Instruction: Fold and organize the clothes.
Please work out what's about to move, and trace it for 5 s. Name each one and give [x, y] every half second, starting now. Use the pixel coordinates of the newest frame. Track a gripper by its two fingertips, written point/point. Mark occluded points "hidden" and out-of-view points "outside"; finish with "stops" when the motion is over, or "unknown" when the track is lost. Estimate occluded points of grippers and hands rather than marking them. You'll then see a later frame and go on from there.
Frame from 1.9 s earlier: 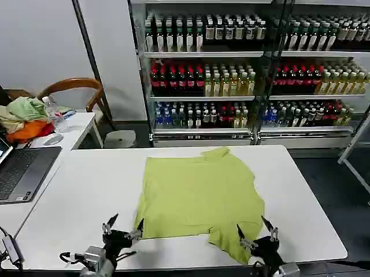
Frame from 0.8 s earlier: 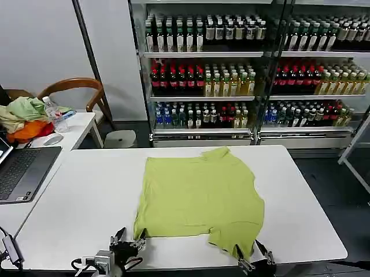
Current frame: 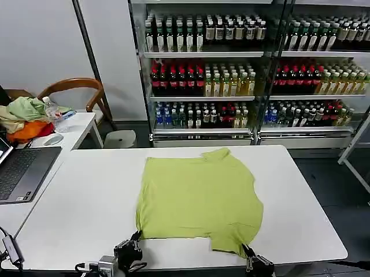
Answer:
lime green T-shirt: [199, 200] [197, 207] [192, 214] [193, 203] [193, 200] [193, 197] stops
robot's left gripper: [140, 232]/[141, 232] [130, 239]/[131, 239] [121, 244]/[122, 244] [126, 224]/[127, 224] [132, 210]/[133, 210] [135, 203]/[136, 204] [136, 197]/[137, 197] [127, 195]/[145, 199] [123, 200]/[142, 203] [131, 208]/[132, 208] [135, 213]/[136, 213]
robot's right gripper: [244, 246]/[244, 246] [243, 250]/[243, 250] [243, 242]/[243, 242] [243, 221]/[243, 221] [243, 210]/[243, 210] [241, 208]/[241, 208] [240, 208]/[240, 208] [234, 210]/[252, 205] [236, 219]/[255, 214] [247, 225]/[247, 225] [248, 227]/[248, 227]

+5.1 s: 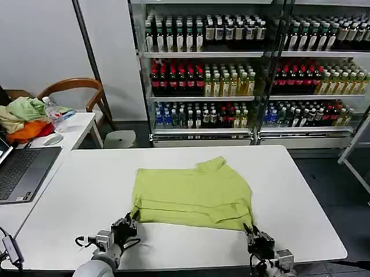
lime green T-shirt: [193, 196] [190, 204] [188, 213] [187, 216] stops
robot's left gripper: [136, 214]/[137, 214] [130, 222]/[131, 222] [122, 232]/[126, 232] [110, 228]/[132, 232] [114, 206]/[136, 209] [121, 188]/[140, 192] [122, 184]/[139, 187] [119, 182]/[136, 184] [128, 184]/[129, 184] [133, 185]/[134, 185] [132, 183]/[133, 183]
robot's right gripper: [247, 228]/[247, 228] [245, 235]/[245, 235] [243, 248]/[250, 245] [235, 247]/[255, 238] [235, 214]/[256, 207] [221, 182]/[239, 179] [208, 171]/[224, 168] [206, 172]/[221, 169] [213, 173]/[213, 173] stops

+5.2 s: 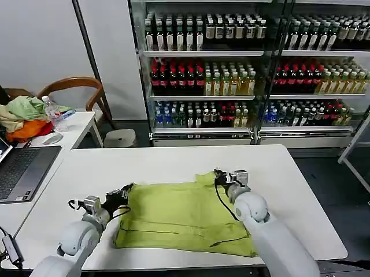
lime green T-shirt: [187, 216] [186, 220] [186, 224] [186, 226] [186, 227] [186, 227] [186, 227] [186, 227] [188, 227] [177, 227] [162, 225]
robot's left gripper: [132, 183]/[132, 184] [131, 188]/[132, 189] [131, 197]/[132, 198] [128, 200]/[129, 201] [130, 207]/[131, 208] [119, 208]/[138, 213] [114, 210]/[134, 210] [126, 217]/[127, 217] [132, 220]/[132, 220] [125, 217]/[126, 216] [80, 205]/[81, 204]
robot's right gripper: [216, 171]/[216, 171] [222, 181]/[222, 181] [225, 195]/[225, 195] [231, 201]/[231, 201] [232, 210]/[232, 210] [223, 219]/[242, 213] [225, 212]/[245, 206] [228, 208]/[248, 202] [229, 206]/[250, 201] [234, 196]/[255, 192] [236, 191]/[256, 187]

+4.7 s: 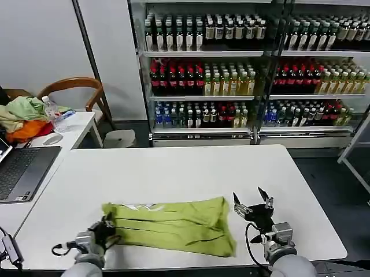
lime green T-shirt: [169, 226] [156, 224] [143, 222] [132, 220] [137, 220] [141, 220] stops
robot's left gripper: [111, 213]/[112, 212] [57, 200]/[58, 199] [77, 191]/[78, 191] [131, 197]/[132, 197] [152, 201]/[153, 202] [151, 197]/[171, 201] [155, 192]/[175, 195] [119, 193]/[140, 193] [105, 203]/[124, 201] [104, 210]/[123, 206] [116, 211]/[117, 211]
robot's right gripper: [235, 193]/[256, 189] [236, 192]/[257, 187] [235, 192]/[256, 188] [236, 193]/[257, 189] [236, 193]/[257, 189] [237, 193]/[258, 189] [236, 192]/[257, 187] [240, 189]/[261, 184] [242, 189]/[263, 185] stops

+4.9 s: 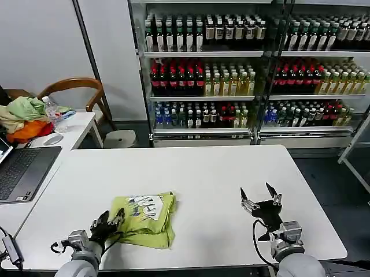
lime green T-shirt: [142, 220] [143, 220] [107, 217] [76, 214] [77, 213] [123, 211] [151, 211] [166, 212] stops
robot's left gripper: [115, 210]/[116, 210] [117, 210]/[118, 210] [106, 200]/[107, 200] [43, 189]/[44, 189] [97, 191]/[98, 191] [149, 193]/[150, 193] [162, 188]/[183, 187] [178, 179]/[198, 178] [122, 174]/[143, 174] [103, 173]/[125, 173] [101, 175]/[122, 175]
robot's right gripper: [243, 189]/[264, 185] [243, 189]/[264, 185] [244, 187]/[266, 184] [241, 188]/[263, 184] [241, 189]/[263, 185] [242, 187]/[263, 183] [248, 182]/[269, 178] [246, 181]/[267, 177] [211, 199]/[230, 195] [189, 215]/[206, 213] [193, 218]/[193, 218]

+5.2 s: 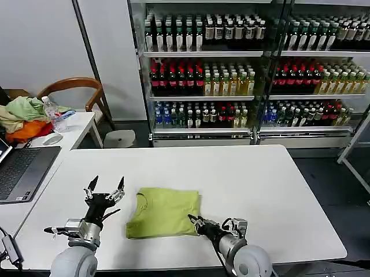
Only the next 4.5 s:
lime green T-shirt: [166, 212] [170, 211] [182, 205] [194, 198] [199, 196] [201, 196] stops
robot's left gripper: [101, 176]/[122, 176] [100, 176]/[121, 176] [100, 177]/[122, 178] [101, 179]/[122, 179] [101, 180]/[123, 181] [101, 180]/[123, 180] [100, 179]/[122, 179] [104, 174]/[126, 175] [108, 168]/[130, 171] [106, 162]/[129, 166]
robot's right gripper: [191, 219]/[191, 219] [195, 210]/[195, 210] [206, 197]/[206, 197] [219, 191]/[219, 191] [224, 189]/[224, 189] [217, 190]/[234, 191] [224, 192]/[241, 192] [237, 174]/[256, 171] [253, 160]/[273, 157] [257, 157]/[278, 153]

